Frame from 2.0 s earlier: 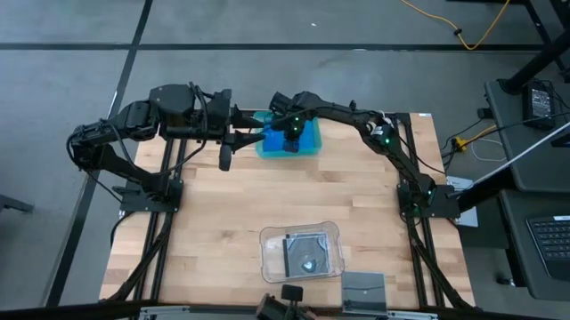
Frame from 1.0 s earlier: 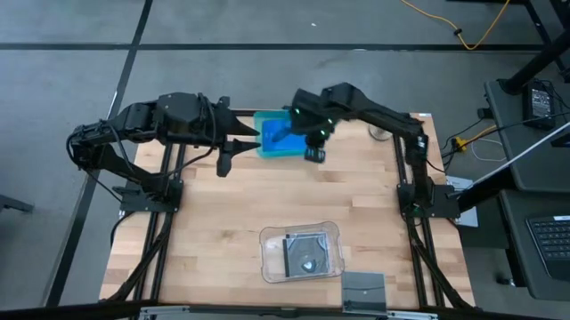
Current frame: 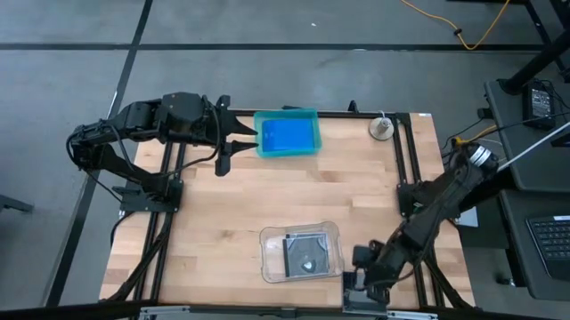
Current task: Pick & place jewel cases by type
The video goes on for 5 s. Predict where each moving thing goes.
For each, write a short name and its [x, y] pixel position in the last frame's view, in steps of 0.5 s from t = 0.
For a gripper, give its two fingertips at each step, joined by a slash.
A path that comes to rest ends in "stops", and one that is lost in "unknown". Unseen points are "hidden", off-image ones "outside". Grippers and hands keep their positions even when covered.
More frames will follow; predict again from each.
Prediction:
black slim jewel case: [363, 292] [363, 292] [365, 276] [368, 260] [370, 244] [357, 226] [344, 207] [338, 199] [338, 199] [338, 199] [333, 199]
robot's left gripper: [257, 135]/[257, 145] [257, 136]/[258, 146] [259, 133]/[260, 143] [260, 140]/[260, 150] [260, 140]/[261, 150] [267, 143]/[268, 153] [270, 141]/[272, 150] [270, 130]/[274, 137] stops
robot's right gripper: [364, 282]/[364, 282] [363, 298]/[364, 297] [365, 281]/[365, 280] [365, 267]/[365, 267] [369, 238]/[369, 238] [346, 205]/[346, 205] [347, 177]/[347, 177] [368, 195]/[368, 194] [357, 203]/[357, 203] stops

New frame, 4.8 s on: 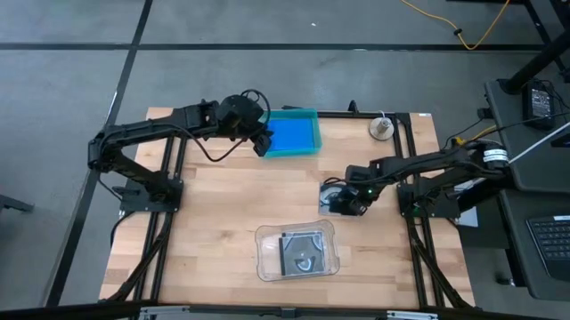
black slim jewel case: [338, 199] [325, 198] [312, 196] [303, 196] [295, 196] [287, 196] [287, 195] [288, 195] [288, 194] [286, 186] [286, 188]
robot's left gripper: [267, 128]/[272, 133] [262, 143]/[267, 147] [267, 170]/[271, 172] [263, 179]/[267, 180] [251, 191]/[257, 192] [252, 200]/[259, 198] [256, 201]/[265, 199] [268, 203]/[276, 201] [270, 198]/[278, 196] [268, 186]/[276, 185] [267, 191]/[275, 189]
robot's right gripper: [360, 203]/[361, 203] [358, 202]/[358, 202] [340, 196]/[340, 196] [320, 193]/[320, 193] [307, 191]/[307, 191] [306, 191]/[306, 191] [303, 188]/[303, 188] [303, 184]/[303, 184] [304, 188]/[304, 188] stops

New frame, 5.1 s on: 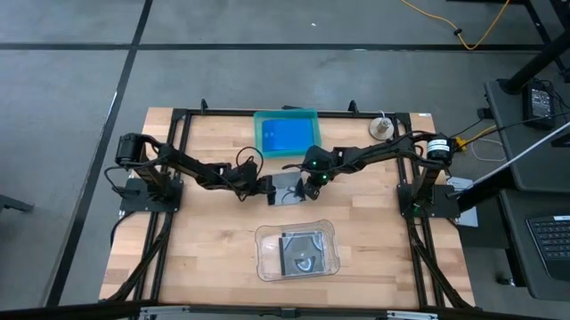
black slim jewel case: [286, 188] [283, 188] [282, 188] [282, 187] [282, 187] [282, 183] [284, 179] [285, 174] [283, 177] [283, 176] [283, 163]
robot's left gripper: [268, 189]/[276, 188] [271, 179]/[278, 177] [268, 183]/[275, 182] [258, 188]/[266, 188] [263, 190]/[272, 189] [267, 176]/[274, 174] [274, 177]/[281, 175] [279, 177]/[286, 176] [275, 182]/[280, 181] [278, 186]/[278, 185] [279, 175]/[279, 175]
robot's right gripper: [305, 191]/[306, 191] [306, 190]/[306, 190] [305, 189]/[305, 189] [304, 190]/[304, 190] [304, 191]/[304, 191] [303, 191]/[303, 191] [302, 190]/[302, 190] [302, 191]/[302, 191] [302, 191]/[302, 191] [302, 191]/[302, 191] [308, 173]/[308, 173]

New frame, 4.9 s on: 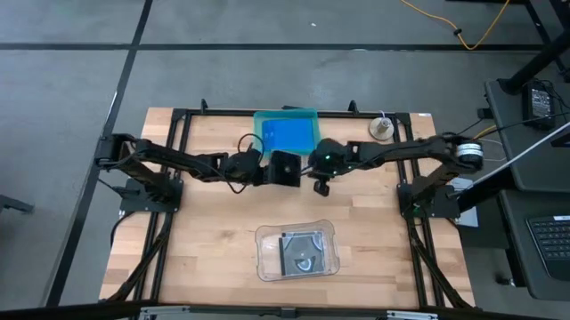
black slim jewel case: [284, 169] [279, 140] [256, 132] [255, 140] [248, 164] [247, 167] [254, 168] [255, 169] [246, 168] [237, 166] [237, 156]
robot's left gripper: [279, 178]/[279, 178] [273, 157]/[273, 157] [252, 148]/[252, 149] [248, 155]/[248, 156] [238, 166]/[238, 167] [236, 170]/[236, 171] [239, 157]/[239, 158] [235, 161]/[236, 161] [240, 190]/[240, 190] [233, 179]/[234, 180] [226, 166]/[226, 167]
robot's right gripper: [308, 178]/[308, 178] [311, 155]/[311, 155] [312, 162]/[312, 161] [310, 179]/[310, 179] [321, 167]/[321, 167] [333, 156]/[333, 156] [332, 158]/[332, 158] [331, 162]/[331, 161] stops

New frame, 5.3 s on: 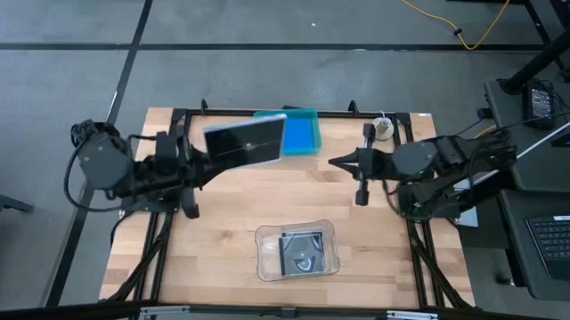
black slim jewel case: [245, 143] [248, 132] [258, 147] [273, 175] [284, 186] [292, 185] [293, 188] [299, 187] [309, 200] [304, 237] [298, 254]
robot's left gripper: [231, 161]/[232, 162] [238, 151]/[238, 151] [244, 157]/[245, 158] [259, 191]/[259, 191] [271, 199]/[272, 200] [277, 192]/[277, 193] [277, 194]/[278, 196] [263, 218]/[265, 222] [242, 201]/[244, 205] [236, 174]/[238, 178] [238, 173]/[240, 177]
robot's right gripper: [329, 163]/[329, 163] [328, 161]/[328, 160] [327, 157]/[326, 152] [324, 164]/[320, 155] [309, 179]/[300, 167] [302, 195]/[293, 188] [296, 190]/[296, 190] [300, 187]/[300, 186] [321, 198]/[321, 198] [312, 236]/[311, 235] [304, 256]/[304, 255]

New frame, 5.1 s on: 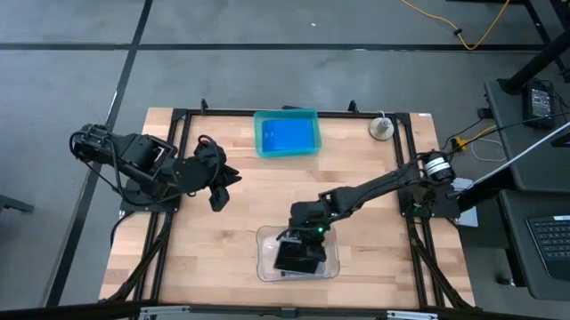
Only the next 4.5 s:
robot's left gripper: [238, 173]/[240, 177] [240, 176]/[242, 180] [240, 174]/[242, 179] [240, 174]/[242, 179] [240, 174]/[241, 178] [211, 163]/[212, 166] [230, 167]/[230, 167] [213, 161]/[213, 161] [227, 173]/[227, 174] [228, 177]/[228, 177]
robot's right gripper: [303, 258]/[302, 257] [309, 260]/[309, 258] [311, 248]/[310, 245] [315, 250]/[313, 242] [315, 225]/[315, 217] [354, 151]/[355, 149] [375, 132]/[375, 132] [374, 127]/[374, 127] [370, 127]/[370, 126] [354, 149]/[354, 149]

